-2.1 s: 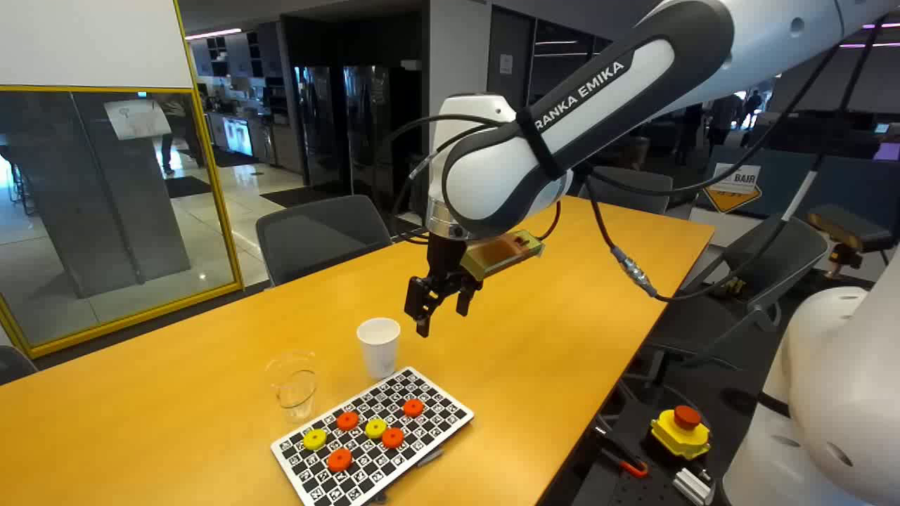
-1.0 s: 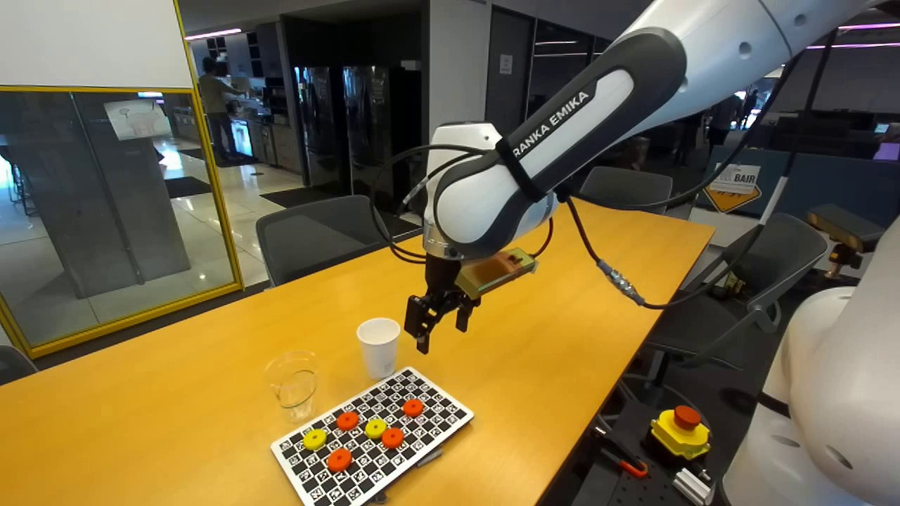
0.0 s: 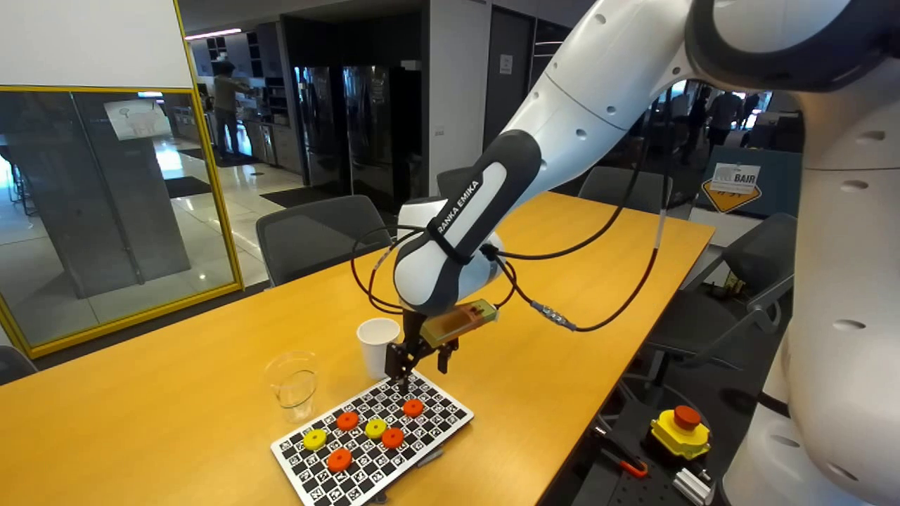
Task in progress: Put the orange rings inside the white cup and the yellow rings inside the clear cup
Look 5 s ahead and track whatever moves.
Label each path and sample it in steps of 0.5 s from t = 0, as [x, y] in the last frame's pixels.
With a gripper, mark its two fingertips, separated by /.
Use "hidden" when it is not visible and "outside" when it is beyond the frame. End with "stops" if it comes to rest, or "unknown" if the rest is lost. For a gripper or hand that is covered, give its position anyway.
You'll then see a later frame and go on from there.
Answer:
orange ring: [413, 408] [413, 408] [413, 408] [413, 408] [413, 408] [415, 406] [416, 403] [415, 386] [410, 340] [395, 313] [383, 310]
gripper: [441, 371]/[406, 391] [436, 391]/[400, 411] [432, 394]/[395, 413] [432, 395]/[394, 413] [433, 391]/[394, 410] [436, 394]/[397, 413] [426, 401]/[407, 410] [424, 389]/[406, 397] [421, 338]/[403, 344] [405, 304]/[387, 309] [386, 307]/[368, 312]

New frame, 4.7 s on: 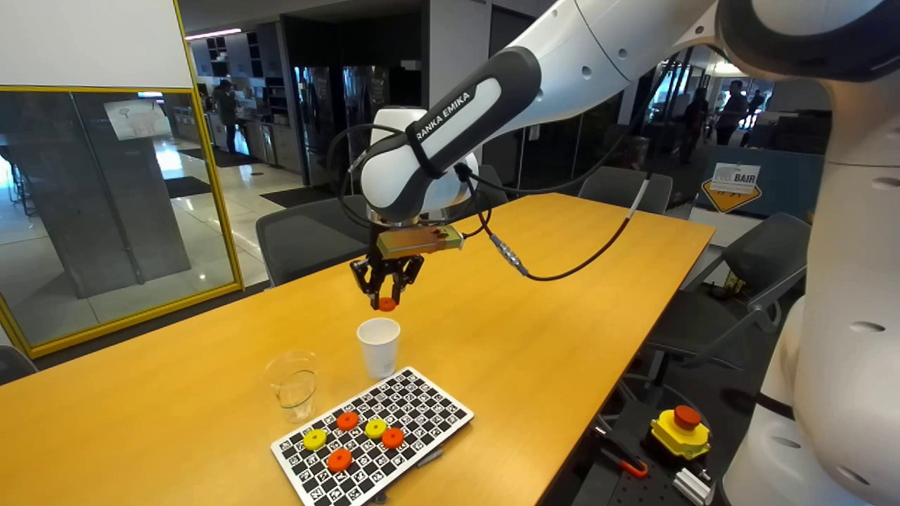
orange ring: [385, 304] [382, 315] [380, 322] [381, 323] hidden hidden hidden hidden hidden hidden hidden
gripper: [395, 302]/[377, 307] [385, 313]/[367, 318] [391, 322]/[374, 325] [393, 321]/[370, 326] [398, 316]/[359, 325] [401, 360]/[360, 378] [411, 386]/[378, 417] [410, 403]/[377, 436] [413, 419]/[377, 450] stops

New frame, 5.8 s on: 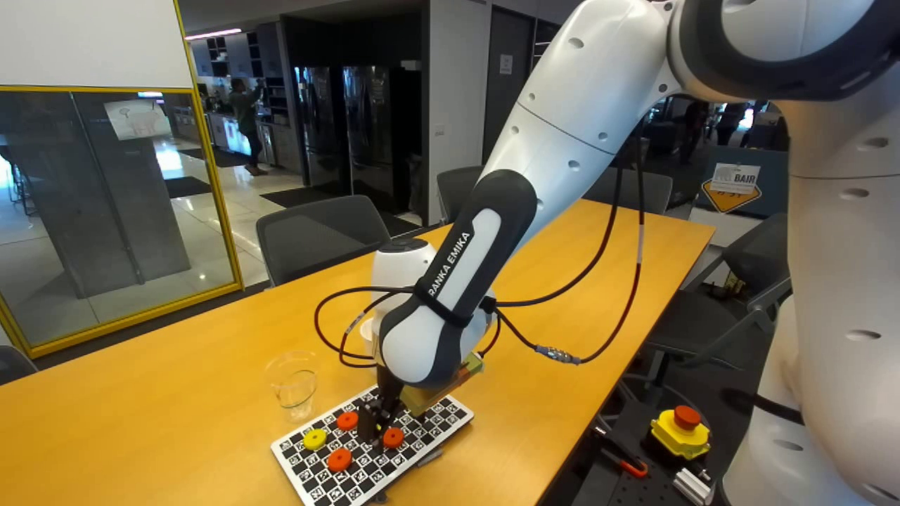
orange ring: [392, 437] [392, 437] [394, 436] [396, 424] [395, 398] [391, 365] [385, 330] [384, 320] hidden hidden hidden
gripper: [418, 421]/[380, 450] [417, 421]/[380, 450] [409, 429]/[386, 447] [406, 430]/[390, 442] [406, 403]/[389, 414] [401, 354]/[385, 363] [395, 321]/[378, 328] [394, 320]/[378, 326] [396, 319]/[371, 329] [399, 334]/[363, 351] [401, 374]/[365, 399]

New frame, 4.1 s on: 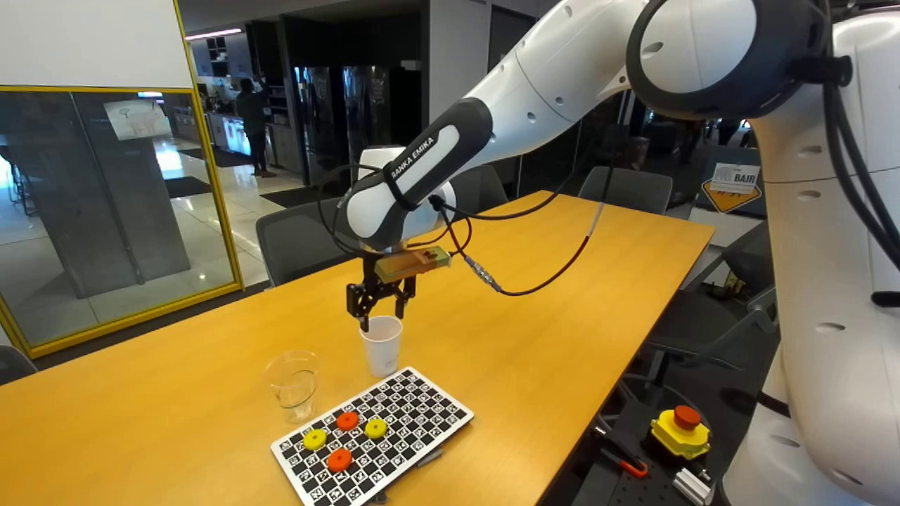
yellow ring: [375, 427] [375, 427] [375, 427] [375, 427] [375, 427] [375, 427] [375, 427] [375, 426] [374, 418] [359, 380] [339, 369]
gripper: [399, 317]/[368, 329] [399, 345]/[362, 364] [403, 380]/[367, 407] [403, 391]/[367, 418] [402, 404]/[367, 431] [403, 410]/[367, 438] [399, 411]/[363, 439] [391, 417]/[366, 437] [384, 416]/[367, 429] [368, 374]/[351, 385] [350, 347]/[333, 358]

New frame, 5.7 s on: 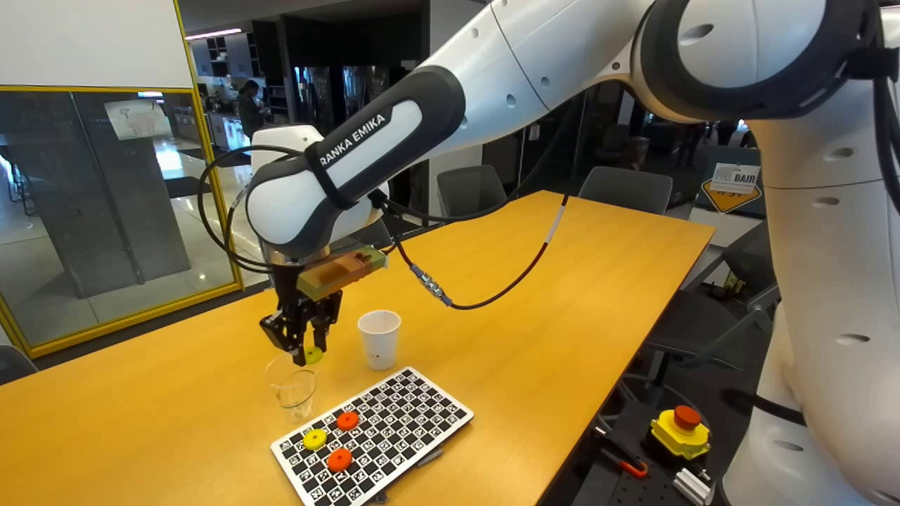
yellow ring: [312, 354] [290, 363] [285, 364] [297, 386] [305, 403] [305, 403] hidden [305, 403] stops
gripper: [321, 349]/[302, 362] [299, 358]/[280, 371] [294, 358]/[275, 371] [303, 351]/[274, 370] [312, 353]/[272, 382] [336, 371]/[298, 405] [359, 385]/[322, 419] [371, 385]/[334, 415] [371, 403]/[334, 431] [368, 406]/[331, 434] [362, 409]/[332, 431]

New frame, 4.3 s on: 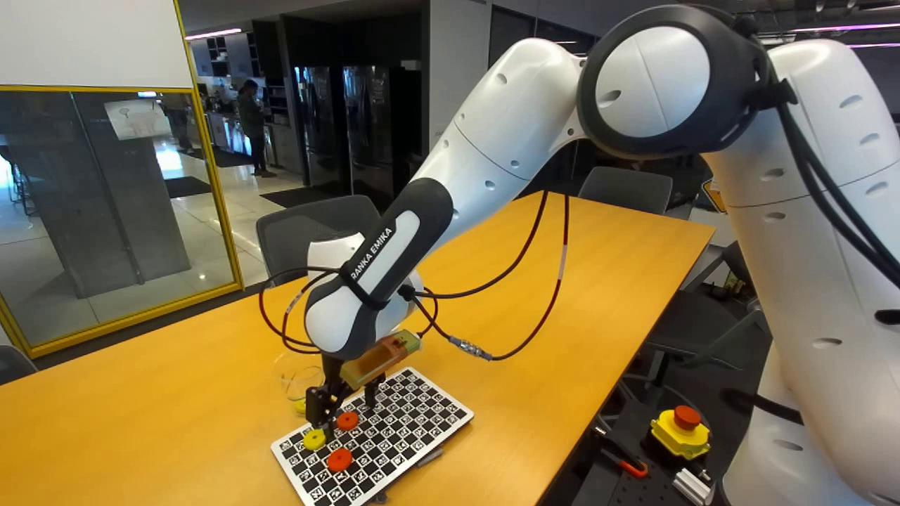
orange ring: [347, 420] [347, 420] [348, 419] [349, 399] [357, 354] [375, 317] [382, 312] [379, 313] hidden hidden hidden
gripper: [369, 406]/[332, 434] [367, 405]/[330, 433] [358, 411]/[339, 425] [357, 405]/[340, 417] [361, 344]/[344, 353] [383, 312]/[367, 318] [390, 308]/[374, 314] [386, 309]/[370, 316] [394, 307]/[366, 318] [395, 323]/[360, 339] [391, 373]/[351, 399]

